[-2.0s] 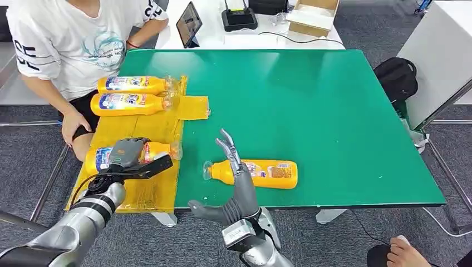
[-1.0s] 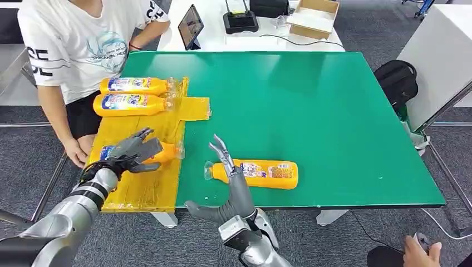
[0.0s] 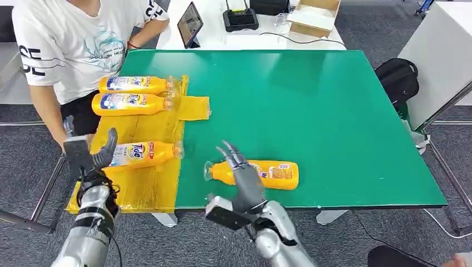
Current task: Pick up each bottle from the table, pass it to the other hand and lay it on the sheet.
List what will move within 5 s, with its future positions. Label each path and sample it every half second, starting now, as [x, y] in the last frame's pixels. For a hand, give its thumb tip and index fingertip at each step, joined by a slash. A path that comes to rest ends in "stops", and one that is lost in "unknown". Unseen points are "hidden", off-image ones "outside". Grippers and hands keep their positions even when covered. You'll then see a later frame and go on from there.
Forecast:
orange Tide bottle: [135, 156] [135, 157] [132, 154] [127, 139] [127, 120] stops
orange Tide bottle: [253, 173] [253, 173] [253, 172] [254, 165] [258, 153] [247, 152] [255, 127] [255, 125] [243, 134] [201, 155] [193, 163]
left robot hand: [113, 130]/[71, 117] [121, 142]/[74, 122] [130, 151]/[82, 126] [138, 152]/[94, 128] [141, 150]/[102, 128] [145, 154]/[107, 131] [163, 155]/[130, 130] [189, 166]/[169, 131] [213, 178]/[201, 133] [220, 181]/[201, 140] [214, 181]/[201, 137]
right robot hand: [209, 197]/[224, 142] [231, 190]/[246, 145] [247, 183]/[263, 145] [252, 175]/[268, 142] [255, 164]/[267, 142] [255, 166]/[261, 144] [259, 153]/[275, 123] [258, 152]/[277, 119] [249, 162]/[267, 126] [218, 188]/[225, 147] [204, 196]/[211, 155]
human hand of person in white shirt on the left: [74, 147]/[72, 156] [101, 138]/[95, 153] [113, 131]/[103, 151] [105, 122]/[96, 147] [97, 111]/[99, 129] [92, 142]/[85, 156] [97, 141]/[91, 151] outside outside outside outside
human hand of operator on the right: [451, 255]/[435, 262] outside outside [465, 259]/[446, 254] [466, 257]/[440, 252] [470, 258]/[461, 256] outside outside outside outside outside

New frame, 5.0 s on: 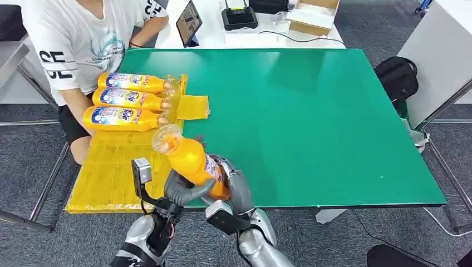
orange Tide bottle: [193, 163] [187, 166] [189, 166] [161, 141] [144, 142] [128, 144] [121, 151] stops
left robot hand: [214, 181]/[201, 137] [207, 178]/[204, 148] [209, 178]/[202, 153] [184, 150]/[162, 133] [155, 154]/[145, 129] [133, 157]/[132, 128] [134, 161]/[136, 137] [132, 162]/[133, 137] [139, 162]/[129, 128] [142, 146]/[131, 121] [100, 124]/[52, 117]
right robot hand: [204, 196]/[211, 155] [198, 198]/[206, 159] [196, 198]/[204, 157] [184, 209]/[195, 153] [206, 199]/[209, 141] [224, 191]/[220, 131] [222, 191]/[217, 131] [221, 191]/[215, 132] [221, 188]/[216, 134] [221, 186]/[215, 136] [219, 187]/[221, 136]
human hand of person in white shirt on the left: outside outside outside outside outside outside outside outside [113, 65]/[116, 72] [111, 14]/[116, 15] [103, 1]/[110, 1]
human hand of operator on the right: outside outside outside outside outside [411, 247]/[391, 241] [402, 245]/[382, 238] [410, 244]/[385, 237] [419, 244]/[393, 237] [446, 249]/[419, 243] outside

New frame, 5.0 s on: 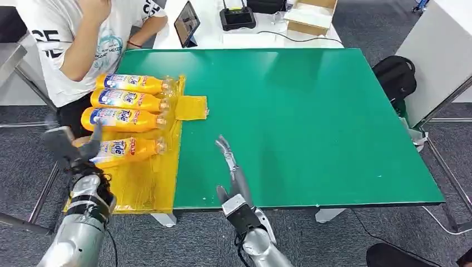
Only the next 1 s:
left robot hand: [100, 124]/[52, 117] [134, 133]/[88, 113] [154, 155]/[109, 129]
right robot hand: [219, 187]/[221, 136] [220, 187]/[258, 131] [229, 194]/[275, 147]
human hand of person in white shirt on the left: [103, 1]/[110, 1] [114, 1]/[122, 1] [187, 26]/[197, 32]

